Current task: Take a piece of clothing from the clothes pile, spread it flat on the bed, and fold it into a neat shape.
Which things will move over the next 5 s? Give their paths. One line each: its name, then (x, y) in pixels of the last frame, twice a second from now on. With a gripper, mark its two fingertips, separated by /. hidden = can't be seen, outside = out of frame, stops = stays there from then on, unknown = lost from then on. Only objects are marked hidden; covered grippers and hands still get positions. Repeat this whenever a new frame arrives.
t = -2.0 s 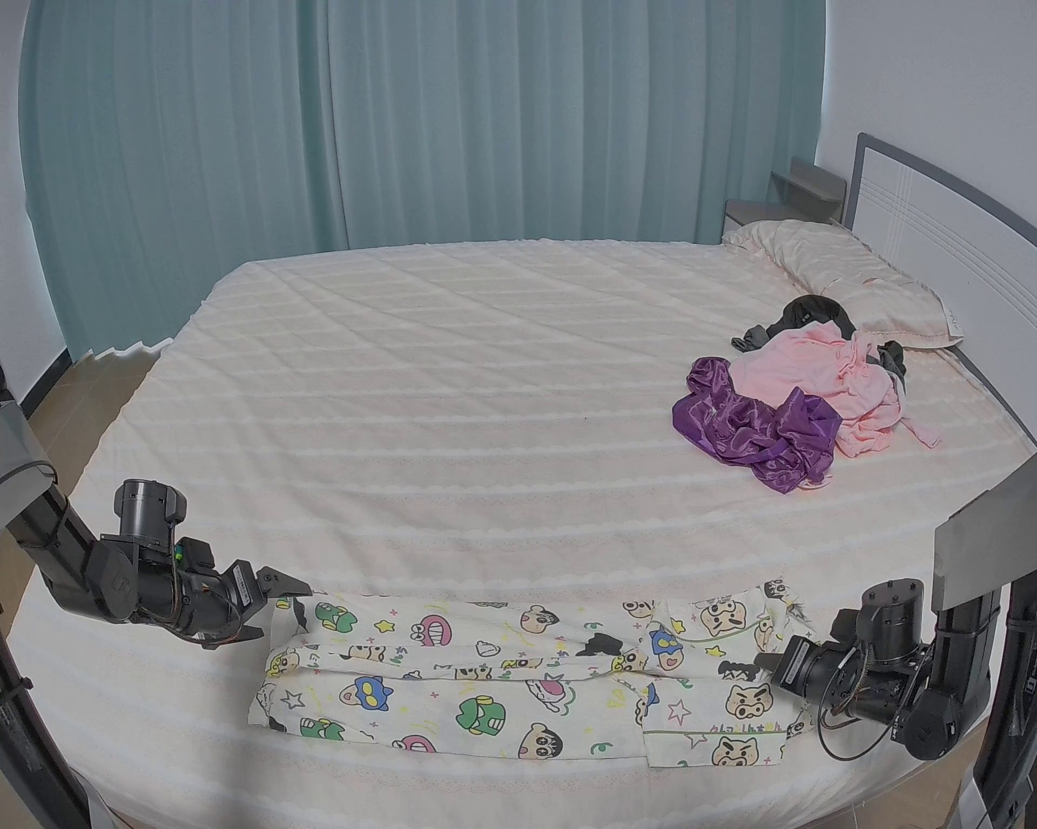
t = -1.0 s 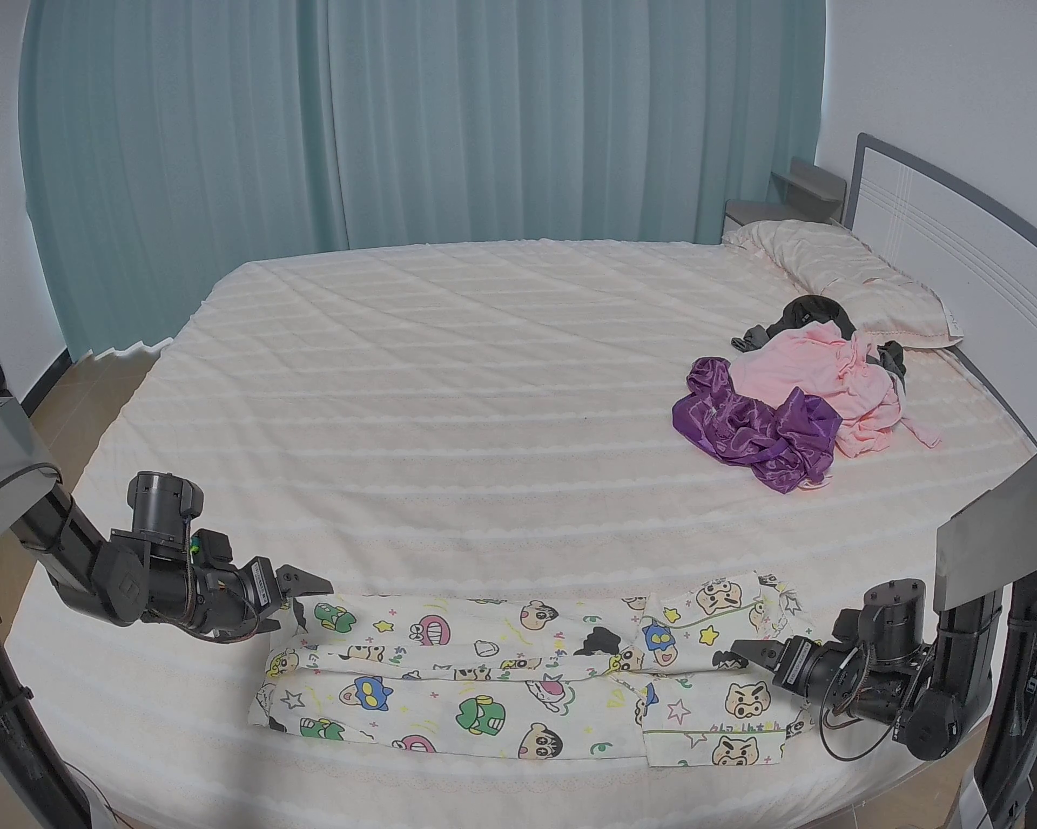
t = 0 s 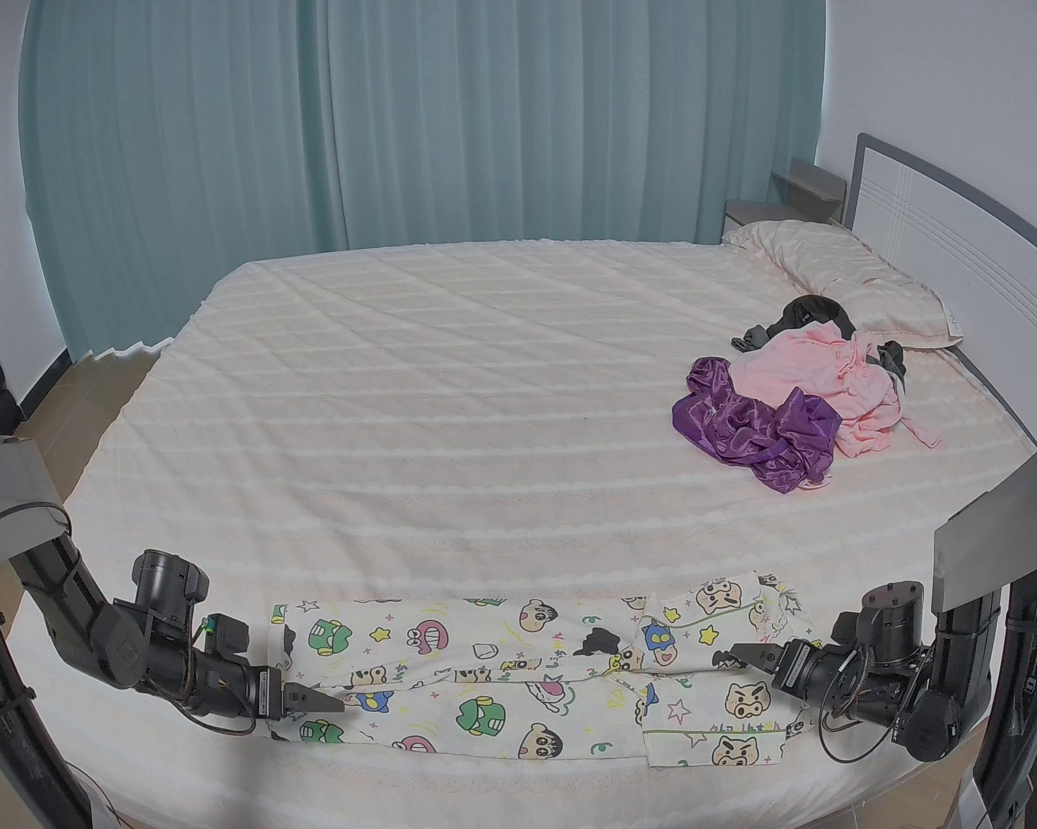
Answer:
robot's left gripper: (286, 706)/(341, 706) (259, 682)/(313, 677) (283, 677)/(336, 657) (289, 701)/(347, 688) (285, 693)/(342, 680) (294, 673)/(343, 644) (292, 680)/(343, 655) (309, 673)/(311, 672) (301, 644)/(304, 643) (301, 632)/(303, 630) (299, 615)/(301, 613)
robot's right gripper: (736, 648)/(784, 672) (736, 648)/(784, 673) (735, 648)/(784, 672) (735, 648)/(784, 673) (735, 648)/(784, 673) (735, 648)/(783, 672) (735, 647)/(783, 672) (736, 646)/(784, 671) (734, 622)/(777, 655) (723, 611)/(757, 638) (746, 616)/(748, 618)

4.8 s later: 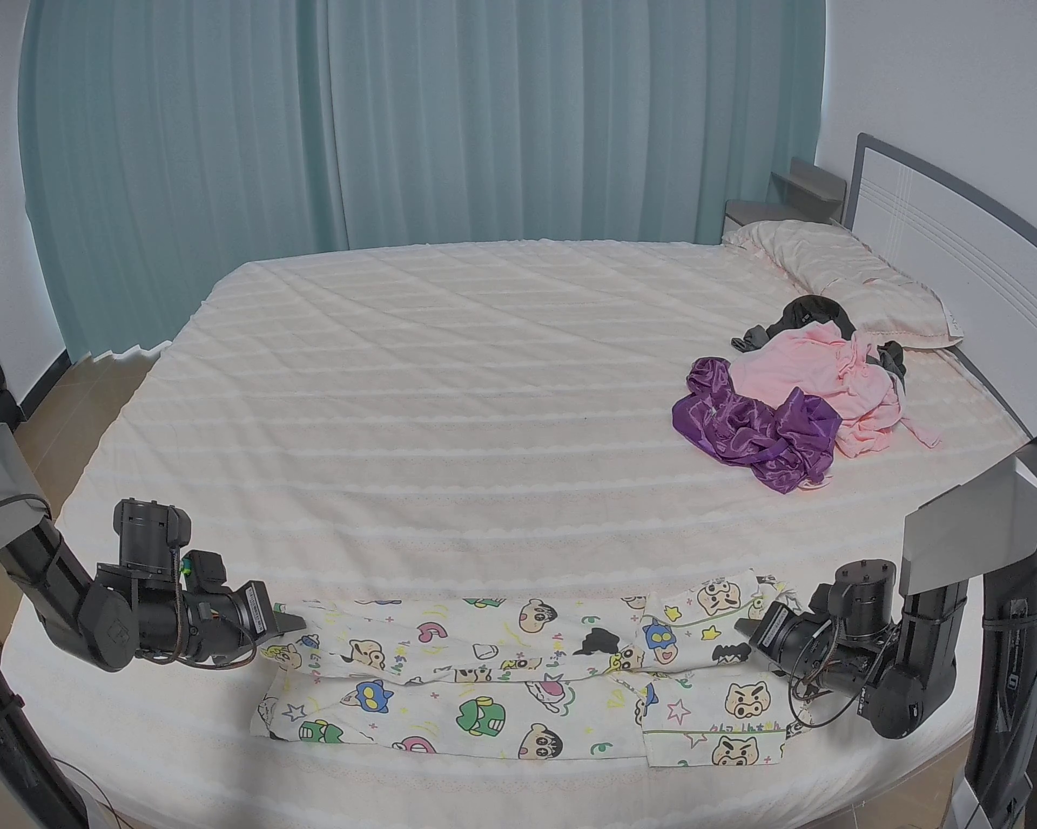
white cartoon-print shirt: (533, 674) (533, 672) (527, 652) (523, 644) (525, 646) (532, 661) (533, 670) stops
robot's left gripper: (301, 625)/(303, 624) (296, 589)/(298, 587) (300, 505)/(302, 503) (316, 493)/(318, 491) (318, 497)/(320, 495) (302, 538)/(304, 536) (295, 591)/(298, 590) (260, 642)/(316, 620) (246, 594)/(300, 565) (283, 586)/(335, 556) (311, 579)/(313, 578)
robot's right gripper: (740, 622)/(742, 624) (749, 606)/(751, 608) (751, 586)/(752, 588) (751, 576)/(753, 578) (752, 574)/(754, 576) (758, 603)/(760, 605) (749, 651)/(752, 652) (726, 652)/(779, 673) (745, 622)/(793, 650) (736, 626)/(783, 656) (731, 631)/(778, 660)

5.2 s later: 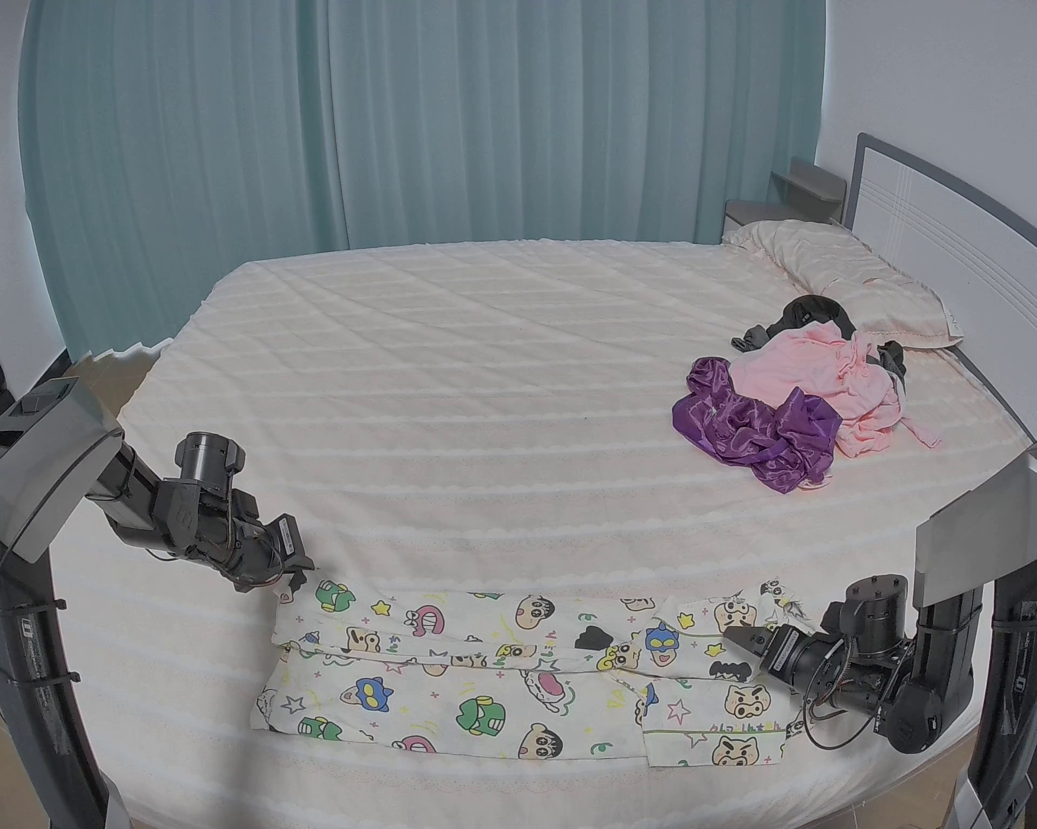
robot's left gripper: (309, 568)/(312, 567) (308, 543)/(311, 541) (292, 561)/(334, 531) (280, 585)/(330, 554) (284, 598)/(330, 578) (299, 594)/(301, 593) (298, 564)/(300, 563) (300, 558)/(302, 557) (300, 552)/(302, 551) (302, 562)/(305, 561) (299, 577)/(301, 576)
robot's right gripper: (729, 630)/(776, 659) (727, 626)/(772, 658) (726, 624)/(771, 656) (726, 626)/(771, 658) (726, 626)/(771, 658) (725, 627)/(771, 658) (724, 625)/(769, 657) (723, 609)/(765, 646) (744, 623)/(746, 625) (758, 612)/(760, 614) (757, 639)/(759, 640)

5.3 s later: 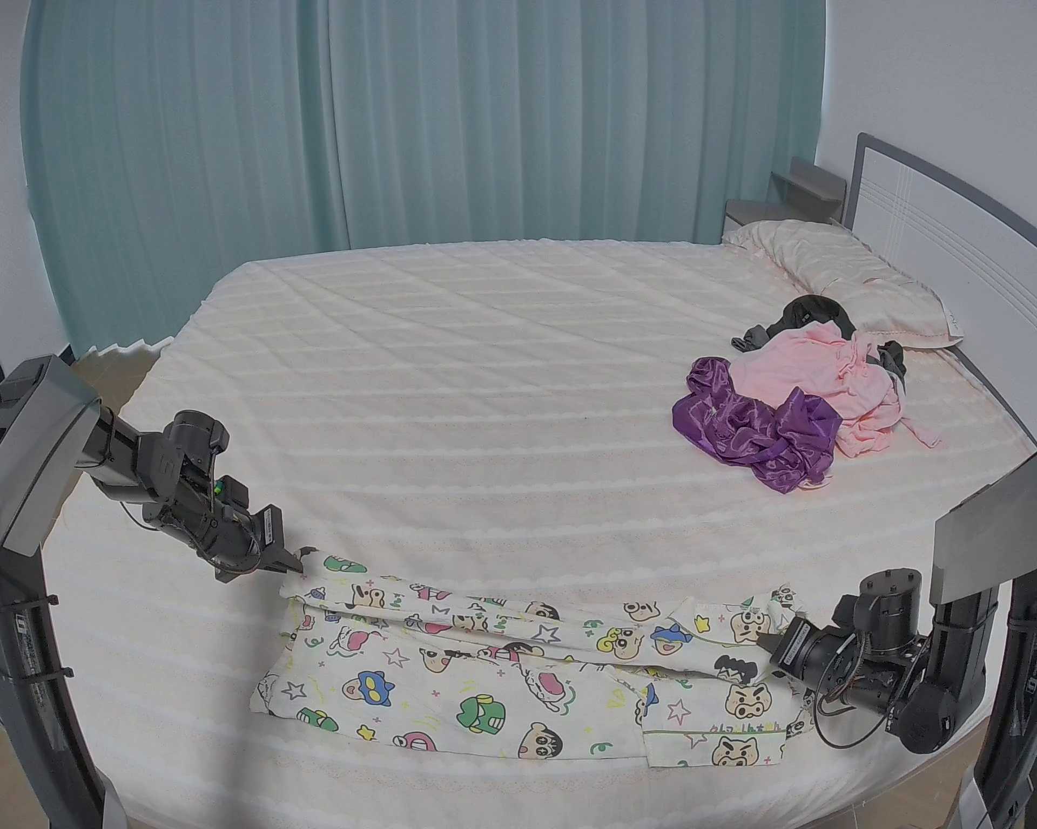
robot's left gripper: (298, 569)/(300, 568) (281, 607)/(294, 603) (246, 612)/(301, 591) (228, 609)/(272, 567) (283, 588)/(329, 532) (316, 601)/(372, 554) (306, 620)/(356, 569) (291, 624)/(338, 573) (291, 630)/(338, 579) stops
robot's right gripper: (763, 637)/(765, 638) (760, 659)/(766, 662) (749, 629)/(798, 655) (743, 579)/(786, 612) (719, 604)/(763, 639) (736, 612)/(781, 645) (743, 579)/(790, 609) (721, 626)/(775, 627) (711, 610)/(766, 606) (701, 619)/(758, 605) (711, 622)/(735, 615)

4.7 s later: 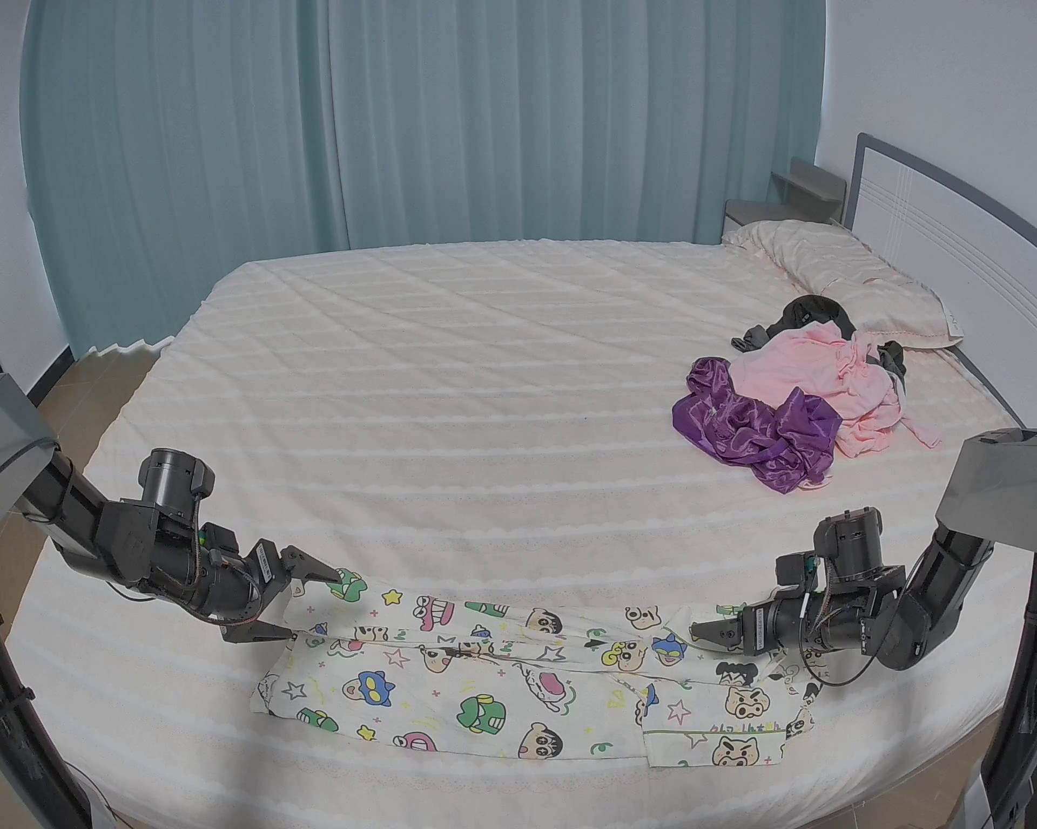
robot's right gripper: (695, 626)/(752, 610) (724, 615)/(727, 614) (732, 610)/(735, 609) (697, 617)/(754, 598) (710, 632)/(734, 623) (730, 612)/(732, 611) (732, 569)/(735, 568) (712, 570)/(726, 565) (683, 577)/(745, 573) (663, 640)/(729, 641) (696, 655)/(760, 657)

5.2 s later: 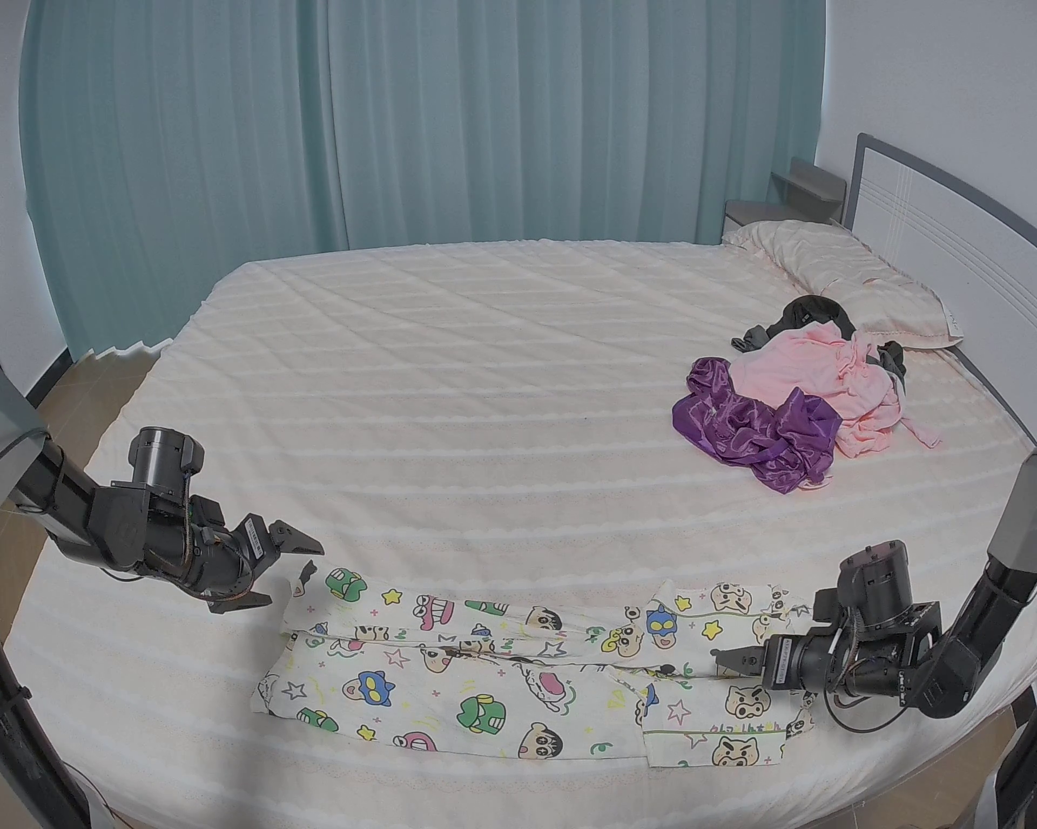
white cartoon-print shirt: (538, 670) (538, 670) (538, 670) (533, 668) (525, 665) (486, 656) (403, 643) (384, 640) (425, 649) (475, 662) (480, 664)
robot's left gripper: (272, 601)/(321, 553) (272, 611)/(331, 602) (292, 627)/(351, 628) (322, 637)/(330, 637) (298, 618)/(302, 618) (252, 599)/(256, 598) (172, 558)/(175, 558) (170, 532)/(173, 531) (315, 539)/(321, 539) (495, 570)/(502, 570) (513, 582)/(576, 575)
robot's right gripper: (719, 655)/(783, 658) (763, 665)/(821, 679) (761, 672)/(816, 690) (760, 672)/(816, 691) (761, 671)/(816, 691) (765, 668)/(819, 689) (769, 661)/(822, 685) stops

